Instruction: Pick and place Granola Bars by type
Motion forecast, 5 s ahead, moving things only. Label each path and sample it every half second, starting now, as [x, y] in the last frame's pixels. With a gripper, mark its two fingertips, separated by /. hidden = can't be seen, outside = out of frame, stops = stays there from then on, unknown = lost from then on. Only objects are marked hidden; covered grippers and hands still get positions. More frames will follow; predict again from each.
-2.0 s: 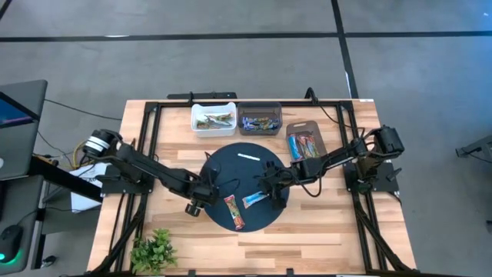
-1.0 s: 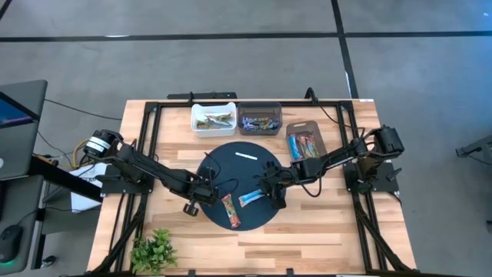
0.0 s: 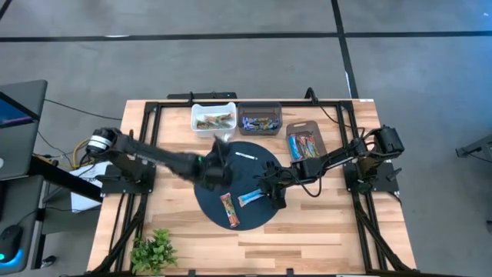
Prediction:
white granola bar: [225, 148] [228, 144] [231, 140] [234, 136] stops
robot's left gripper: [224, 162]/[224, 162] [222, 115]/[222, 115] [231, 127]/[231, 127] [229, 120]/[231, 130] [229, 120]/[231, 131] [229, 122]/[231, 134] [229, 124]/[231, 132] [230, 126]/[230, 130] stops

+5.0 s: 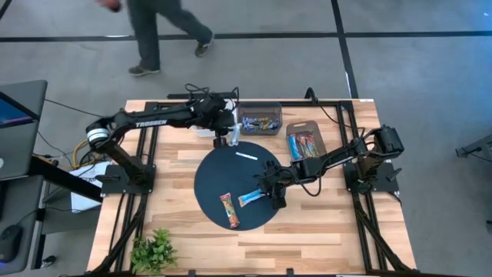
white granola bar: [235, 134] [236, 134] [236, 134] [237, 134] [237, 134] [237, 134] [236, 132] [236, 132] [222, 118] [214, 109] [216, 110]
robot's left gripper: [233, 127]/[233, 130] [233, 129]/[233, 129] [236, 120]/[236, 130] [237, 119]/[237, 130] [238, 120]/[238, 132] [237, 121]/[237, 130] [237, 124]/[237, 127] [237, 128]/[237, 128] [230, 120]/[230, 121] [216, 101]/[216, 102] [214, 102]/[216, 107]

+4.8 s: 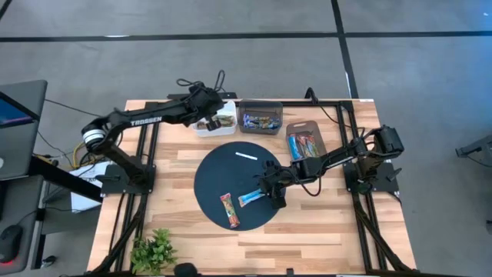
orange granola bar: [230, 210] [230, 210] [230, 210] [230, 210] [230, 210] [230, 210] [231, 210] [234, 198] [236, 192] [237, 198] [236, 202]
blue granola bar: [252, 197] [252, 197] [252, 197] [252, 197] [252, 197] [252, 197] [252, 197] [255, 187] [257, 182] [256, 187] [255, 190]
round black turntable: [239, 186] [239, 186] [239, 186] [239, 186] [239, 186] [240, 186] [241, 186] [243, 178] [244, 174] [241, 181] [240, 185]
robot's left gripper: [213, 102]/[214, 104] [215, 102]/[218, 110] [229, 134]/[230, 143] [234, 168]/[232, 178] [234, 187]/[231, 197] [231, 204]/[226, 213] [232, 202]/[227, 211] [236, 186]/[234, 195] [237, 172]/[236, 181] [227, 178]/[227, 188] [224, 189]/[223, 199]
robot's right gripper: [259, 193]/[257, 186] [259, 192]/[257, 186] [259, 192]/[257, 186] [254, 197]/[252, 190] [254, 199]/[252, 193] [254, 199]/[251, 192] [254, 199]/[252, 192] [254, 198]/[252, 191] [255, 198]/[252, 191] [251, 197]/[248, 190] [238, 204]/[236, 197]

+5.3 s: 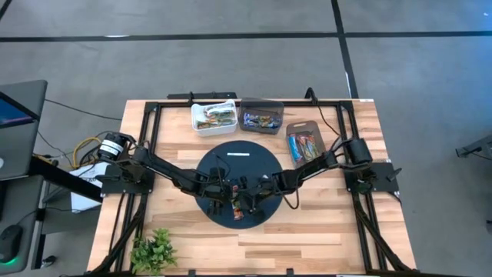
orange granola bar: [236, 202] [240, 202] [244, 202] [237, 203] [238, 202] [237, 199] [237, 196] [246, 182] [281, 156] [310, 138] [312, 136]
blue granola bar: [254, 191] [256, 189] [258, 187] [260, 185] stops
robot's right gripper: [236, 212]/[233, 205] [242, 215]/[238, 208] [256, 204]/[253, 197] [248, 220]/[245, 213] [244, 221]/[240, 209] [240, 214]/[238, 206] [240, 209]/[240, 209] [246, 195]/[246, 195] [282, 162]/[282, 162] [303, 145]/[303, 145] [304, 142]/[304, 142]

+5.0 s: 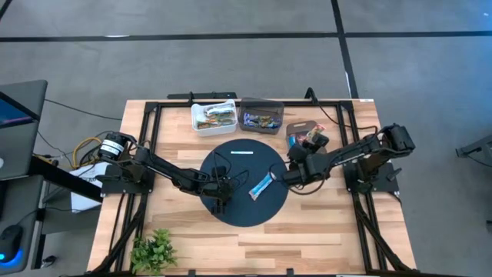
orange granola bar: [312, 136] [305, 141] [302, 145] stops
blue granola bar: [262, 185] [262, 185] [262, 185] [262, 185] [262, 185] [262, 185] [263, 185] [264, 185] [264, 185] [262, 182] [248, 165]
robot's left gripper: [229, 188]/[228, 198] [229, 188]/[228, 198] [229, 188]/[228, 198] [232, 188]/[231, 198] [252, 187]/[251, 198] [259, 181]/[258, 191] [263, 181]/[263, 191] [261, 184]/[262, 194] [260, 184]/[261, 192] [260, 185]/[260, 190] [248, 170]/[249, 175]
robot's right gripper: [304, 142]/[304, 142] [298, 148]/[298, 148] [296, 151]/[299, 145] [292, 158]/[297, 150] [288, 172]/[292, 164] [285, 176]/[288, 168] stops

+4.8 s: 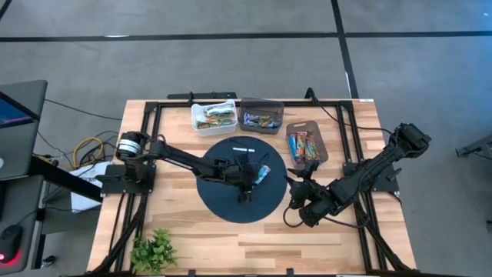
blue granola bar: [259, 178] [231, 145] [223, 130] [216, 118] stops
robot's left gripper: [256, 179]/[257, 184] [228, 146]/[229, 151] [212, 115]/[212, 120] [210, 112]/[211, 117] [209, 108]/[210, 116] [212, 104]/[214, 113] [207, 110]/[209, 120] [205, 114]/[207, 124] [194, 110]/[196, 120] [177, 111]/[179, 121] [177, 123]/[180, 132]
robot's right gripper: [286, 176]/[288, 169] [285, 176]/[288, 169] [284, 171]/[287, 165] [284, 171]/[286, 164] [284, 171]/[286, 164] [286, 158]/[290, 153] [262, 158]/[263, 151] [281, 113]/[285, 105] [300, 111]/[303, 103] [312, 108]/[314, 101] [314, 136]/[314, 128]

